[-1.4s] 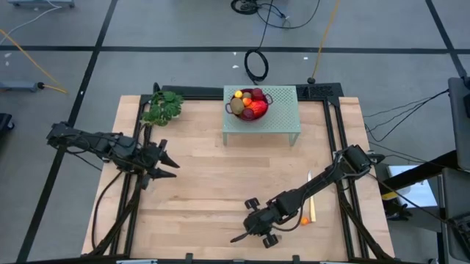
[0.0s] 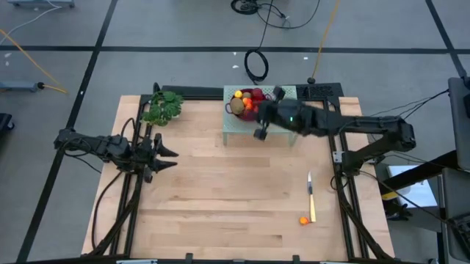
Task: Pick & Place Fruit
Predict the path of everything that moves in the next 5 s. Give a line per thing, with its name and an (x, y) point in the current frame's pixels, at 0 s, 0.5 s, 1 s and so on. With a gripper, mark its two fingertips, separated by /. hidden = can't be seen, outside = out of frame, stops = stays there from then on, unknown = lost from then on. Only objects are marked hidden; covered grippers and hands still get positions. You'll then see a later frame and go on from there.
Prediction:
robot's right gripper: (249, 109)/(251, 104) (254, 92)/(256, 88) (255, 98)/(256, 94) (254, 105)/(255, 101) (252, 105)/(254, 100) (251, 104)/(254, 96) (255, 107)/(258, 99) (258, 141)/(259, 137) (264, 178)/(264, 176) (275, 207)/(275, 206) (307, 222)/(307, 221)

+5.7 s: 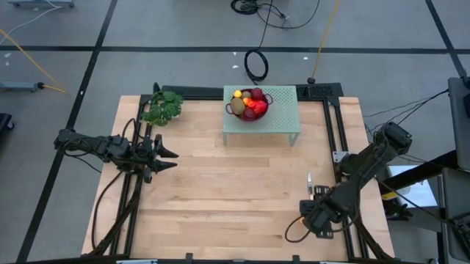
small orange fruit: (304, 221) hidden hidden hidden hidden hidden hidden hidden (267, 183) (258, 137) (257, 102)
robot's right gripper: (319, 223)/(318, 210) (310, 228)/(310, 216) (305, 227)/(305, 217) (303, 225)/(303, 215) (304, 226)/(303, 218) (303, 226)/(303, 218) (303, 224)/(303, 219) (292, 220)/(293, 215) (263, 188)/(264, 183) (254, 137)/(256, 131) (256, 97)/(259, 92)

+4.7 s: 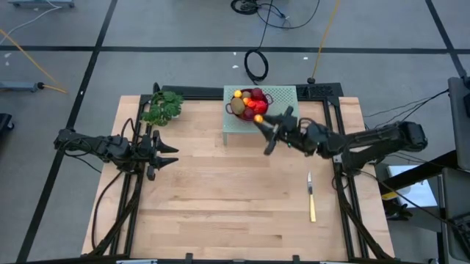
small orange fruit: (258, 118) (256, 91) (253, 92) (250, 93) stops
robot's right gripper: (256, 120)/(259, 115) (253, 92)/(256, 87) (250, 91)/(253, 86) (247, 95)/(250, 90) stops

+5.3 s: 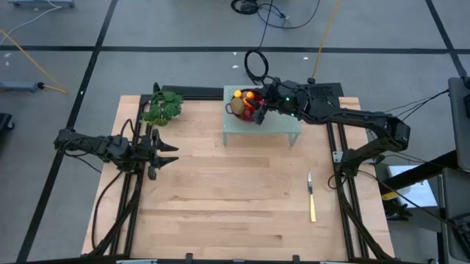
robot's right gripper: (247, 97)/(251, 89) (252, 101)/(257, 93) (265, 130)/(268, 124) (285, 163)/(288, 160) (305, 183)/(306, 182) (313, 188)/(313, 188) (310, 199)/(316, 198) (309, 204)/(319, 203) stops

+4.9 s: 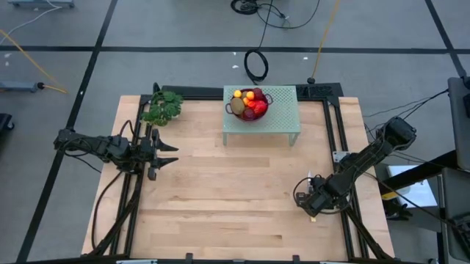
knife with cream handle: (311, 197) (311, 197) (310, 196) (310, 195) (310, 189) (312, 180) (314, 164) (311, 143) (303, 126) (297, 115) (290, 109)
robot's right gripper: (308, 205)/(318, 205) (309, 206)/(316, 207) (311, 205)/(313, 206) (310, 205)/(313, 205) (308, 204)/(310, 204) (307, 195)/(310, 195) (312, 172)/(314, 172) (309, 154)/(310, 155) (298, 135)/(299, 135) (294, 123)/(295, 123) (290, 115)/(291, 115)

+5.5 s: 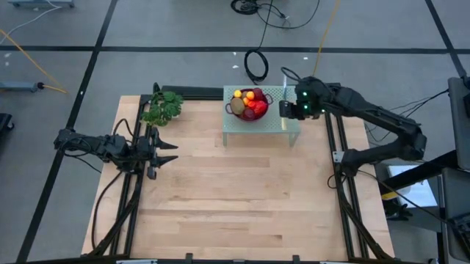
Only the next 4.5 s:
robot's right gripper: (283, 112)/(285, 112) (282, 117)/(284, 117) (281, 117)/(283, 118) (282, 115)/(285, 115) (282, 117)/(284, 117) (281, 117)/(283, 117) (280, 115)/(284, 115) (279, 114)/(284, 115) (279, 111)/(283, 112) (292, 102)/(294, 102)

